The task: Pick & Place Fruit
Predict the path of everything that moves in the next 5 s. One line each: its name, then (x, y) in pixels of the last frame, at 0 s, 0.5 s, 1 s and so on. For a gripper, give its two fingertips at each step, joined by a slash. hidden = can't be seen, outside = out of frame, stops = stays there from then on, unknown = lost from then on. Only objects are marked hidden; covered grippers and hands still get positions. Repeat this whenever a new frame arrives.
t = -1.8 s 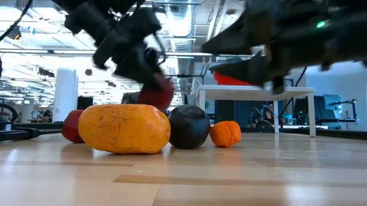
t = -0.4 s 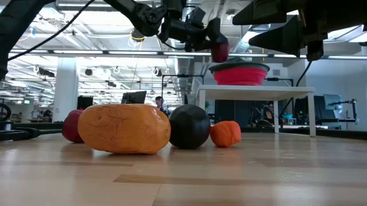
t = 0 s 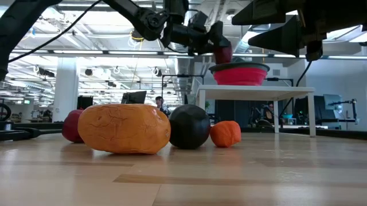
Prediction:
dark red fruit: (223, 54) (224, 58) (228, 64) hidden hidden hidden (235, 65) stops
small orange fruit: (225, 134) (225, 134) (225, 134) (225, 134) (225, 134) (225, 134) (225, 134) (230, 108) (237, 65) (243, 31) hidden
robot's left gripper: (220, 47)/(229, 43) (219, 56)/(229, 51) (218, 58)/(229, 52) (216, 46)/(228, 41) outside (131, 46)/(125, 33) (115, 69)/(104, 56) (114, 77)/(102, 66) (118, 67)/(108, 55) (120, 65)/(111, 54) (120, 64)/(111, 53)
robot's right gripper: (232, 25)/(247, 44) (232, 24)/(247, 44) (232, 24)/(247, 44) (232, 27)/(247, 47) (211, 57)/(222, 79) (208, 101)/(218, 108) (211, 126)/(222, 130) (220, 135)/(224, 137) (217, 55)/(223, 61) (242, 36)/(249, 40) (250, 64)/(257, 68)

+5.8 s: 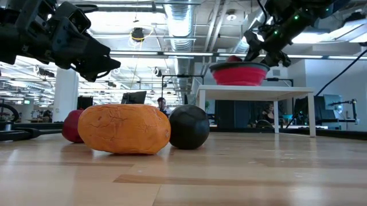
dark red apple: (76, 126) (76, 126) (76, 126) (76, 126) (76, 126) (77, 124) (87, 113) (154, 46) (208, 19) (219, 32) hidden
robot's left gripper: (120, 64)/(111, 52) (120, 64)/(111, 52) (120, 64)/(110, 52) (93, 89)/(76, 81) (77, 106)/(67, 97) (87, 135)/(81, 126) (95, 129)/(90, 126) (165, 49)/(166, 42) (218, 25)/(222, 20) (220, 41)/(226, 37) (222, 65)/(228, 60)
robot's right gripper: (243, 65)/(253, 71) (233, 42)/(241, 47) (223, 29)/(227, 33) (212, 74)/(218, 81) (216, 63)/(229, 76) (212, 61)/(226, 73) (214, 60)/(227, 74) (223, 62)/(225, 68) (212, 59)/(212, 60) (209, 57)/(209, 57) (206, 59)/(206, 59)

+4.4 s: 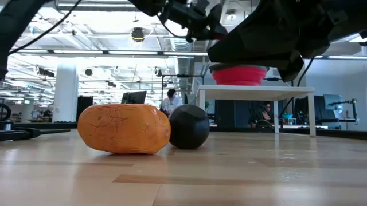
robot's left gripper: (220, 37)/(226, 33) (222, 63)/(229, 58) (221, 67)/(229, 61) (213, 42)/(220, 36) outside (112, 15)/(111, 14) (103, 61)/(103, 61) (110, 79)/(110, 79) stops
robot's right gripper: (209, 57)/(209, 57) (206, 59)/(206, 59) (206, 58)/(206, 58) (206, 59)/(206, 59) (206, 59)/(206, 59) (204, 62)/(204, 62) (188, 64)/(189, 66) (176, 80)/(195, 94) (170, 115)/(193, 124) (176, 120)/(195, 125) (196, 73)/(210, 80)

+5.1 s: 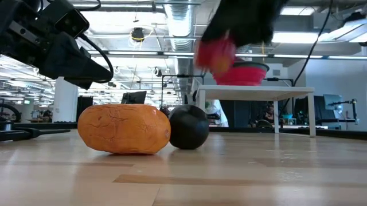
red-yellow apple: (215, 55) (232, 11) (244, 49) hidden hidden hidden hidden hidden hidden hidden hidden
robot's left gripper: (111, 76)/(111, 76) (114, 76)/(114, 76) (115, 76)/(114, 76) (115, 75)/(115, 75) (115, 75)/(115, 75) (115, 75)/(115, 75) (115, 74)/(115, 74) (121, 74)/(121, 74) stops
robot's right gripper: (203, 44)/(213, 55) outside (240, 50)/(251, 54) (238, 67)/(248, 70) (235, 69)/(248, 73) (233, 54)/(246, 57) outside/(242, 1) (222, 57)/(228, 69) (183, 80)/(184, 81) (175, 87)/(179, 97) (179, 133)/(185, 134)

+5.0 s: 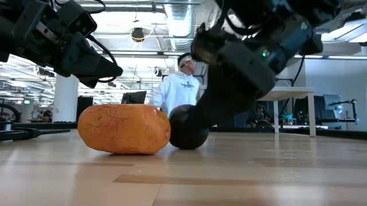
black avocado: (189, 127) (182, 88) hidden (249, 18) (256, 51) (249, 60) (249, 61) hidden hidden hidden hidden
robot's right gripper: (179, 133)/(185, 134) (172, 90)/(176, 97) outside (249, 11)/(260, 19) (246, 53)/(256, 59) (240, 58)/(250, 65) (240, 61)/(251, 68) (238, 38)/(249, 47) (224, 9)/(230, 21) (153, 64)/(167, 83) (128, 116)/(154, 123)

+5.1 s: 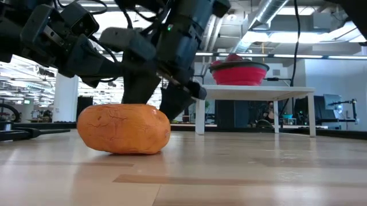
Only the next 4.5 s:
red pomegranate: hidden hidden (181, 81) (168, 33) (161, 12) (158, 16) (163, 31) (169, 42) (169, 35) (184, 57)
robot's left gripper: (125, 74)/(125, 74) (125, 74)/(125, 74) (126, 72)/(126, 72) outside (179, 15)/(156, 0) (172, 10)/(157, 1) (170, 76)/(168, 64) (178, 48)/(174, 24) (179, 45)/(174, 20) (182, 49)/(176, 19)
robot's right gripper: (128, 123)/(155, 130) (155, 134)/(168, 135) (199, 119)/(207, 117) (161, 10)/(158, 37) outside/(148, 22) outside/(148, 35) (177, 64)/(180, 91) (169, 21)/(184, 16) (159, 45)/(169, 35) (158, 43)/(164, 44)

